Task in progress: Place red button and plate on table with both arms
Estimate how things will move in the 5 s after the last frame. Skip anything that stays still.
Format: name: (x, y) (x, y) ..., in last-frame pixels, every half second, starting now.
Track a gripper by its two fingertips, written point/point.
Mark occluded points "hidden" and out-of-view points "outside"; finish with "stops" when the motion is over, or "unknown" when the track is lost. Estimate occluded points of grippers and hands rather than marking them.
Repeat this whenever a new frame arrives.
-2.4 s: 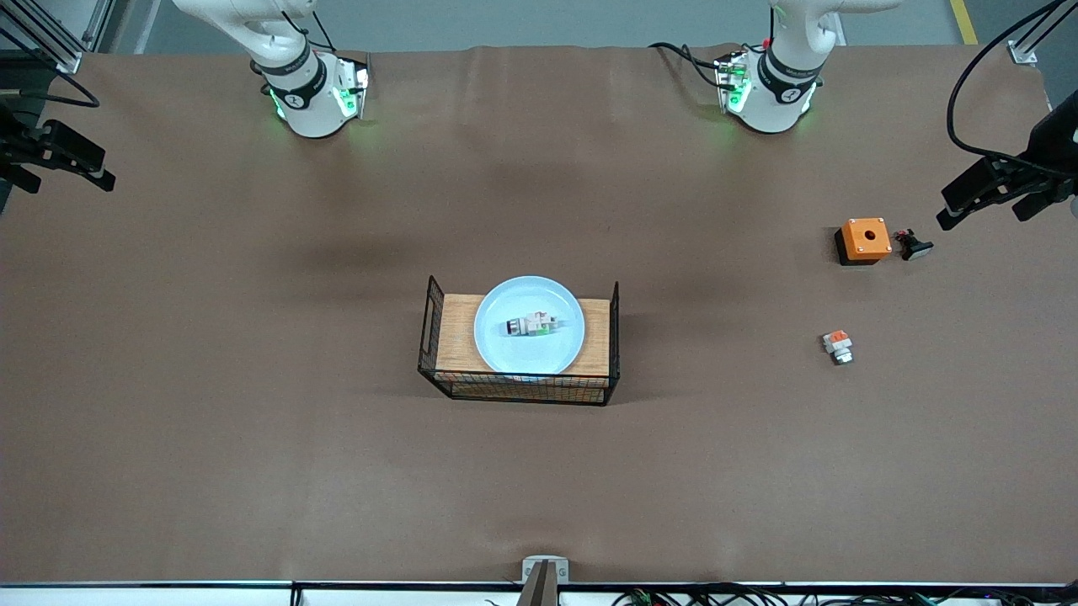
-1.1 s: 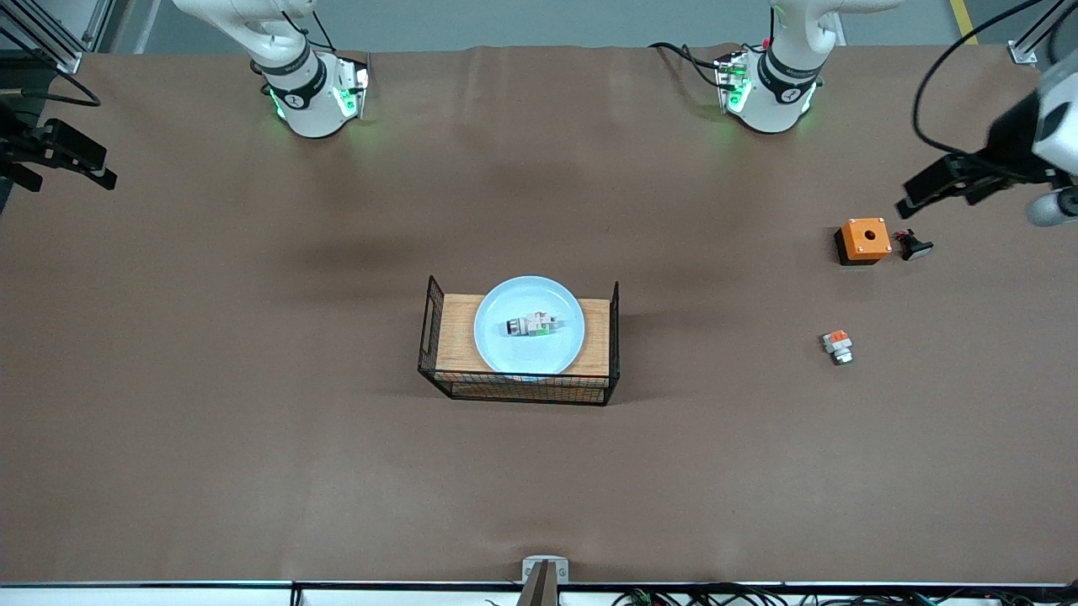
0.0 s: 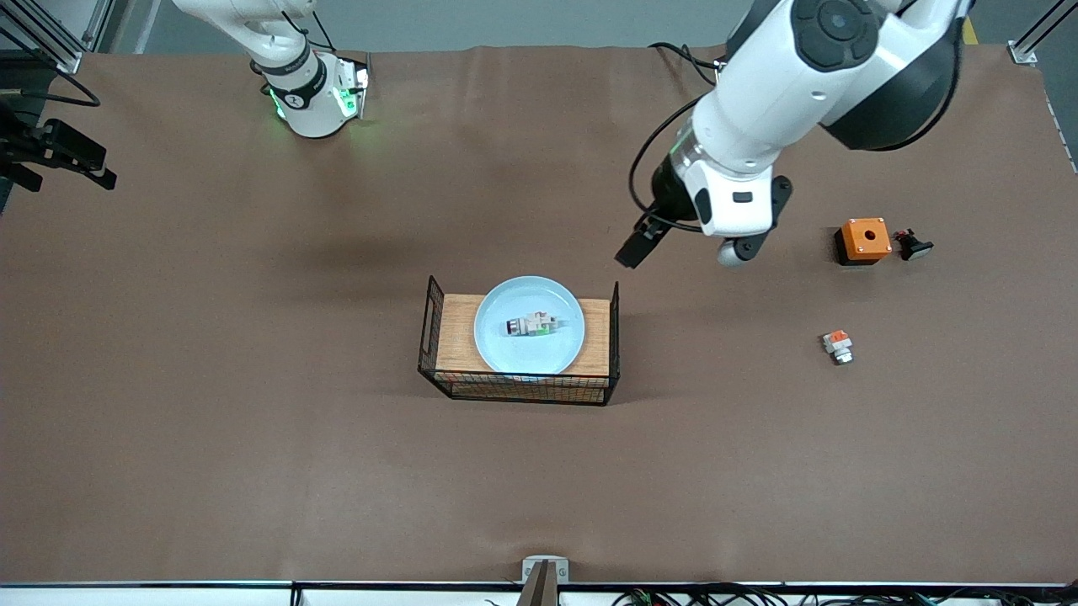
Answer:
grey and green push button: (532, 325) (532, 325) (532, 325) (532, 325) (532, 325) (532, 325) (532, 325) (532, 325) (531, 327) (528, 325) (526, 303)
robot's left gripper: (625, 259)/(657, 215) (574, 274)/(589, 222) (559, 317)/(552, 260) (542, 320)/(533, 266) (542, 326)/(534, 275) (545, 332)/(539, 283) (548, 343)/(542, 302) (537, 345)/(532, 308) (534, 337)/(531, 319) (528, 337)/(526, 319) (527, 312)/(525, 293)
robot's right gripper: (42, 185)/(111, 183) (42, 185)/(111, 183) (42, 185)/(111, 183) (42, 185)/(111, 183) (42, 185)/(111, 183) (41, 185)/(110, 183) (39, 184)/(108, 183) (26, 182)/(96, 181) (27, 182)/(97, 182) (26, 183)/(96, 182) (37, 205)/(105, 205)

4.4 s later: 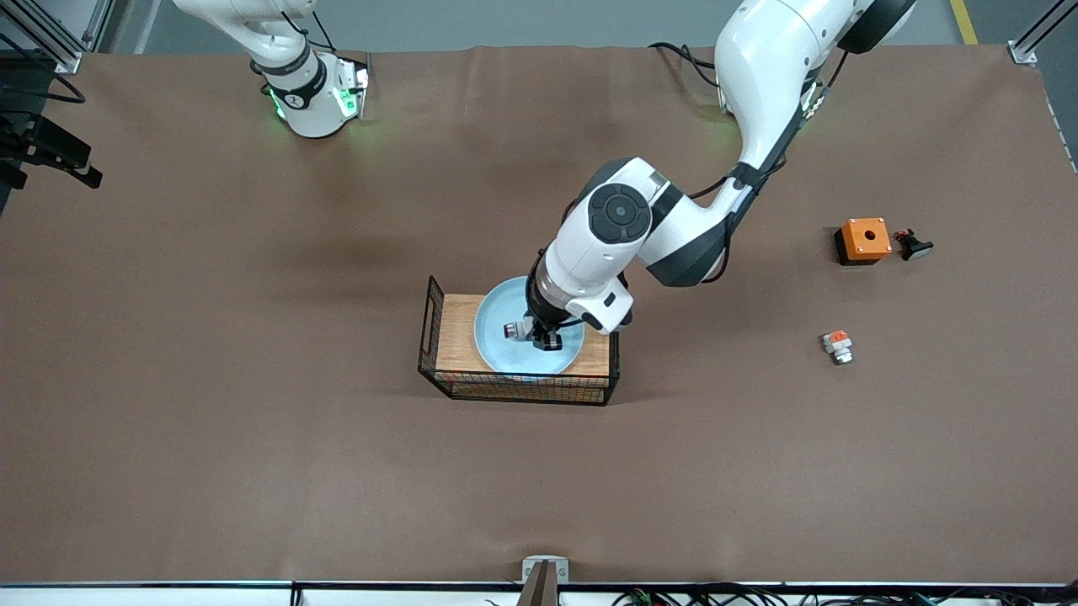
grey and green push button: (529, 328) (523, 310) (552, 266) (638, 237) (707, 234) (765, 247) (781, 273) (781, 302) (773, 319) (768, 329) (765, 335)
robot's left gripper: (531, 338)/(528, 320) (524, 320)/(522, 301) (551, 278)/(554, 259) (636, 245)/(645, 226) (707, 227)/(722, 213) (767, 245)/(785, 236) (762, 279)/(780, 276) (773, 303)/(790, 301) (764, 319)/(780, 318) (756, 332)/(772, 332) (759, 336)/(775, 336)
robot's right gripper: (26, 182)/(97, 182) (35, 197)/(104, 196) (51, 234)/(116, 234) (95, 254)/(152, 269) (279, 206)/(322, 246) (395, 192)/(418, 240) (468, 226)/(478, 277) (493, 249)/(497, 300) (519, 259)/(522, 307) (529, 258)/(533, 304) (531, 262)/(535, 299)

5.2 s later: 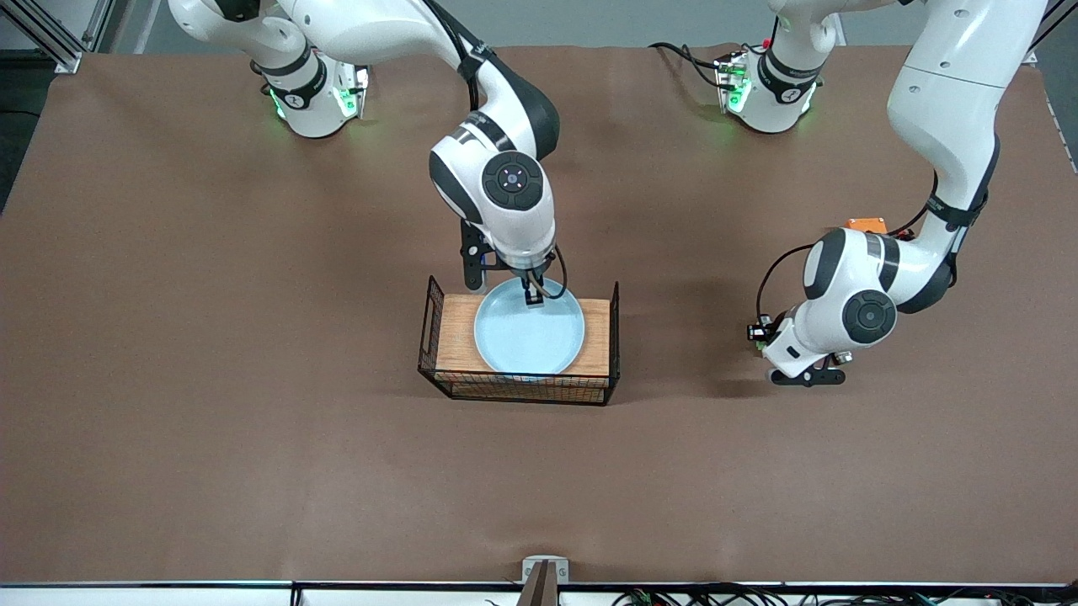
light blue plate: (529, 327) (529, 327) (547, 330) (550, 326) (538, 299) (526, 271) (478, 262) (342, 301) (240, 335) (221, 346) (243, 345)
robot's left gripper: (758, 336)/(775, 336) (750, 341)/(794, 340) (774, 332)/(822, 330) (814, 305)/(871, 300) (850, 287)/(912, 280) (896, 266)/(958, 253) (940, 213)/(1009, 207) (925, 213)/(995, 215) (932, 242)/(1001, 241) stops
robot's right gripper: (532, 264)/(535, 298) (534, 275)/(536, 290) (540, 282)/(540, 283) (542, 280)/(542, 281) (534, 271)/(534, 273) (520, 229)/(520, 230) (458, 191)/(459, 192) (283, 256)/(284, 257) (178, 331)/(179, 332) (172, 340)/(173, 340) (204, 346)/(205, 346)

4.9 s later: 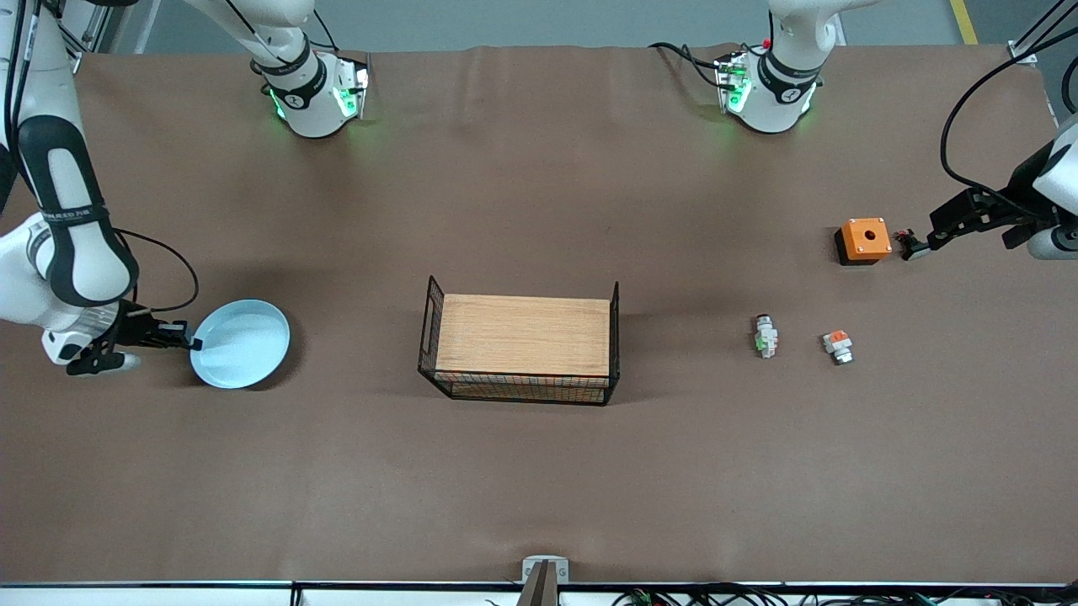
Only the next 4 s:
robot's right gripper: (197, 345)/(198, 345) (199, 360)/(216, 356) (162, 372)/(204, 359) (149, 316)/(203, 312) (93, 243)/(162, 242) (84, 246)/(153, 246) (41, 221)/(116, 222) (48, 186)/(122, 188) (51, 176)/(121, 178)

